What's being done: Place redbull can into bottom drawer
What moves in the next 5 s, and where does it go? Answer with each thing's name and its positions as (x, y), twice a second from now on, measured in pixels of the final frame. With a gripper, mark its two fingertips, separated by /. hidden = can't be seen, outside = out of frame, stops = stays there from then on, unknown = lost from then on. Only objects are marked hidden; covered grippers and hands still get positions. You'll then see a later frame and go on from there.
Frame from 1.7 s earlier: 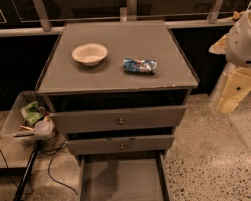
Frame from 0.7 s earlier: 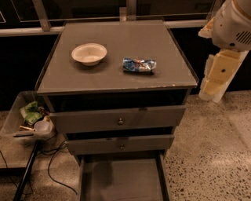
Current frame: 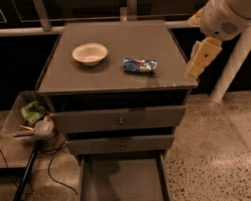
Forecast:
robot gripper with yellow fingers: (189, 78)/(188, 22) (183, 77)/(183, 24) (177, 75)/(179, 27) (170, 74)/(173, 29) (161, 74)/(163, 30) (151, 74)/(153, 30) (147, 76)/(149, 35) (145, 79)/(147, 40) (143, 79)/(145, 43) (142, 79)/(145, 47) (142, 80)/(145, 52)

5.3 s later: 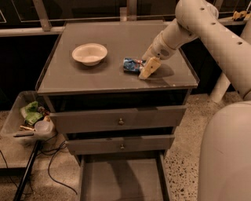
crumpled Red Bull can: (140, 66) (140, 65) (140, 65) (143, 66) (148, 74) (153, 85) (157, 100) (155, 118) (150, 130) (145, 135) (140, 145)
robot gripper with yellow fingers: (141, 78)/(142, 58) (140, 73)/(143, 59) (140, 73)/(143, 59) (144, 74)/(146, 60) (149, 83)/(151, 67) (154, 96)/(157, 77) (159, 113)/(162, 92) (156, 130)/(158, 110) (151, 141)/(153, 123) (146, 145)/(149, 129) (142, 155)/(145, 139)

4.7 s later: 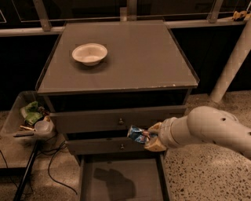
crumpled Red Bull can: (143, 137) (139, 149) (138, 157) (138, 162) (140, 164) (144, 163) (143, 163) (140, 166) (136, 170) (134, 174) (132, 175)
robot gripper with yellow fingers: (145, 147)/(148, 130) (140, 160)/(144, 144) (139, 167)/(142, 152) (138, 172)/(142, 157) (140, 173)/(144, 159) (143, 172)/(147, 159) (142, 171)/(147, 158) (138, 174)/(143, 162) (135, 179)/(140, 166) (133, 182)/(137, 169) (132, 183)/(136, 170)

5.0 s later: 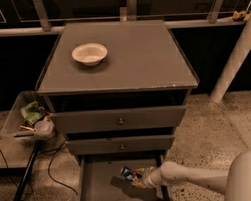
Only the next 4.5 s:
robot gripper with yellow fingers: (132, 183)/(136, 170) (131, 184)/(135, 171) (131, 185)/(135, 172) (131, 185)/(135, 172) (131, 183)/(135, 172) (130, 183)/(135, 171) (130, 183)/(134, 172) (130, 185)/(135, 172) (130, 190)/(136, 169) (130, 196)/(137, 167)

